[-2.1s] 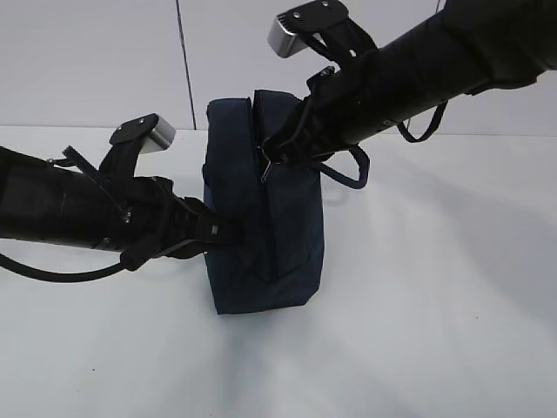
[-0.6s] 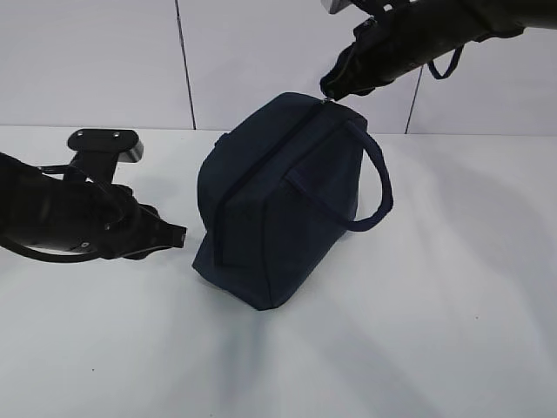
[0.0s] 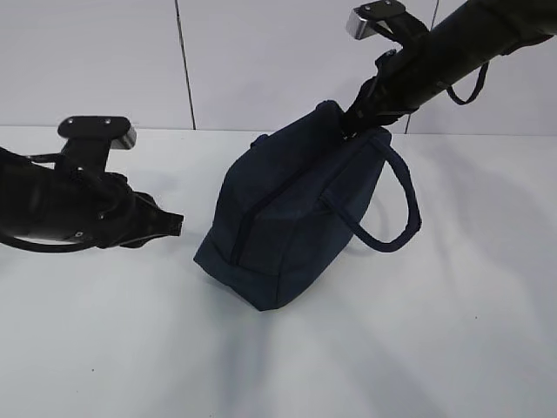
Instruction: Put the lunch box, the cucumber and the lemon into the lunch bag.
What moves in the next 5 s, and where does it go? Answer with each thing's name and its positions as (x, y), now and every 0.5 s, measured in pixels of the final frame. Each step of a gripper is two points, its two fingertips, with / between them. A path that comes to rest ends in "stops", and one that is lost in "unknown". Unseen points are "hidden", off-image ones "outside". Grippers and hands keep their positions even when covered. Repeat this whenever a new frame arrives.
dark navy lunch bag: (292, 207) (289, 206) (285, 205) (277, 204) (265, 201) (255, 202) (242, 187) (229, 172) (217, 160) (212, 166) (211, 166)
robot's left gripper: (196, 232)/(196, 232) (209, 191)/(239, 207) (259, 184)/(278, 194) (242, 176)/(243, 177) (234, 187)/(234, 188) (219, 184)/(220, 184) (208, 180)/(209, 180) (188, 167)/(189, 168) (179, 117)/(180, 118) (172, 122)/(173, 123) (169, 105)/(199, 114)
robot's right gripper: (342, 129)/(342, 128) (329, 127)/(329, 126) (323, 126)/(324, 126) (322, 104)/(323, 104) (342, 92)/(343, 92) (349, 113)/(350, 113) (340, 143)/(340, 143) (339, 145)/(340, 145) (346, 117)/(347, 117) (331, 127)/(332, 127) (329, 138)/(329, 138)

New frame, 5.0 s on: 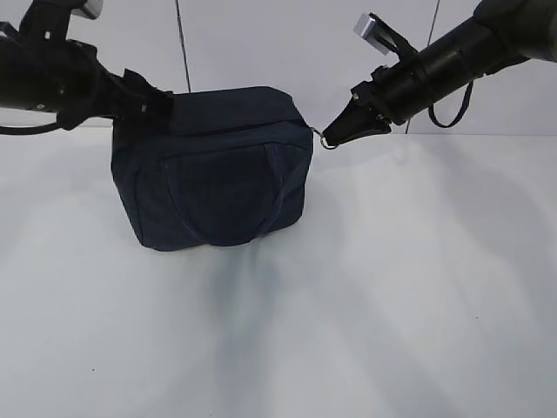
dark navy lunch bag: (211, 166) (211, 166) (211, 166) (213, 167) (215, 168) (214, 169) (210, 169) (203, 166) (200, 165) (197, 168) (198, 171)
robot's left gripper: (169, 100)/(201, 111) (240, 140)/(257, 173) (235, 146)/(247, 171) (237, 155)/(237, 156) (236, 149)/(237, 150) (237, 147)/(238, 148) (231, 144)/(231, 145) (215, 137)/(216, 137) stops
robot's right gripper: (329, 138)/(329, 138) (324, 131)/(325, 131) (317, 130)/(317, 131) (320, 126)/(321, 126) (337, 132)/(338, 132) (334, 169)/(334, 169) (325, 148)/(325, 147) (324, 117)/(325, 118) (311, 95)/(312, 96) (312, 137)/(312, 138) (310, 169)/(311, 170)

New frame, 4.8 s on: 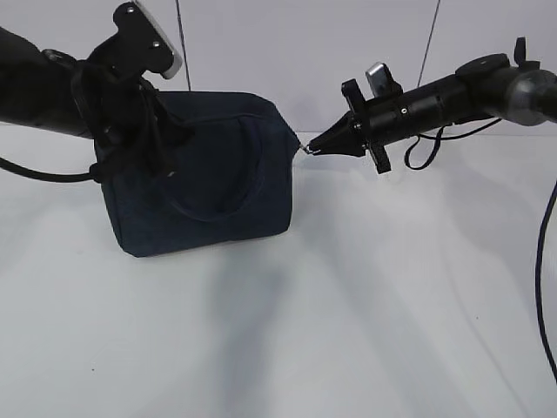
robot's left gripper: (217, 135)/(217, 136) (217, 136)/(218, 136) (218, 134)/(219, 134) (222, 105)/(247, 121) (167, 77)/(196, 84) outside/(30, 34) outside outside stops
robot's right gripper: (315, 148)/(316, 149) (300, 189)/(300, 190) (315, 163)/(319, 165) (320, 103)/(346, 114) (340, 39)/(375, 40) (378, 27)/(423, 23) (506, 83)/(555, 66) outside outside outside outside

